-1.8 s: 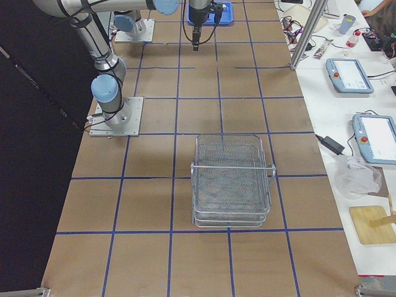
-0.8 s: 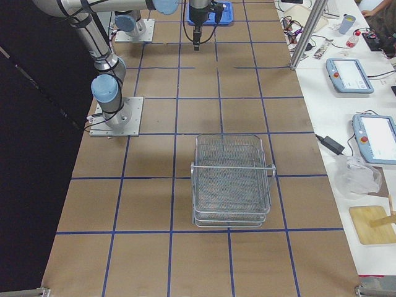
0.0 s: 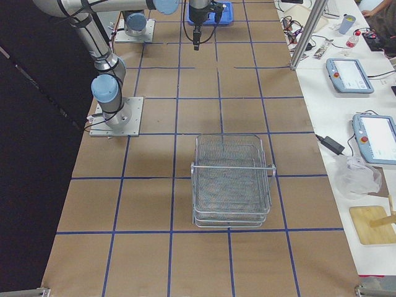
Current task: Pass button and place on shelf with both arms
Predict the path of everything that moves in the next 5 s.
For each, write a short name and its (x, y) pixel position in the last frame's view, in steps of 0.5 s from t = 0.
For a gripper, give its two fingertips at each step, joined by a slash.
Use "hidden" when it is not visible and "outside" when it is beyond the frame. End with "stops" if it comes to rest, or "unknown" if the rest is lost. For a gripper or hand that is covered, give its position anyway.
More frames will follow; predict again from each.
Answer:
robot's left gripper: outside (208, 2)/(207, 8) (205, 8)/(204, 14) (206, 9)/(205, 14) (207, 9)/(206, 14) (207, 11)/(206, 13) (210, 5)/(209, 7) (215, 6)/(215, 5) (218, 9)/(218, 6) (220, 12)/(221, 8) (219, 16)/(220, 12)
robot's right gripper: (198, 37)/(196, 49) (198, 37)/(196, 50) (198, 38)/(196, 50) (197, 39)/(195, 52) (197, 42)/(195, 55) (198, 44)/(195, 57) (197, 41)/(194, 54) (196, 37)/(192, 51) (204, 32)/(195, 47) (213, 23)/(201, 38) (222, 18)/(205, 30)

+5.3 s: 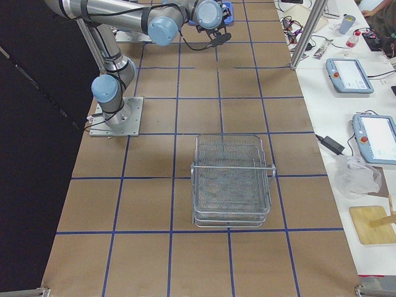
robot's right gripper: (224, 18)/(206, 27) (226, 23)/(207, 30) (232, 21)/(213, 27) (230, 20)/(212, 25) (227, 19)/(209, 24) (225, 18)/(207, 23) (225, 19)/(208, 23) (225, 20)/(208, 25) (223, 20)/(209, 24) (220, 18)/(213, 21) (219, 19)/(215, 20)

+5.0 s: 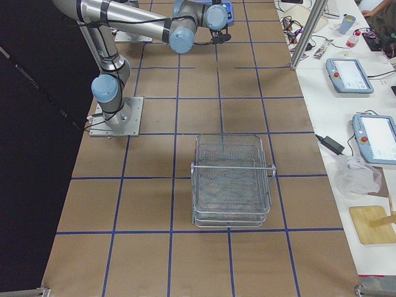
red push button with blue base: hidden hidden hidden hidden (222, 105) (227, 121) (227, 133) (226, 145) (226, 150) stops
robot's left gripper: (216, 17)/(218, 7) (217, 15)/(219, 4) (221, 13)/(224, 6) (222, 8)/(225, 7) outside/(216, 5) outside/(212, 1) outside outside outside stops
robot's right gripper: (219, 19)/(215, 20) (223, 26)/(222, 27) (227, 44)/(226, 45) (223, 70)/(222, 71) (220, 97)/(220, 98) (229, 121)/(229, 122) (228, 139)/(228, 141) (228, 147)/(228, 149) (227, 144)/(228, 155) (226, 135)/(227, 152) (222, 95)/(223, 113)

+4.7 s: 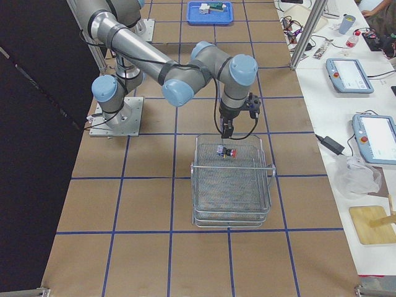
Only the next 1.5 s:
robot's right gripper: (223, 119)/(224, 138) (223, 74)/(223, 90) (210, 45)/(210, 58) (201, 40)/(201, 52)

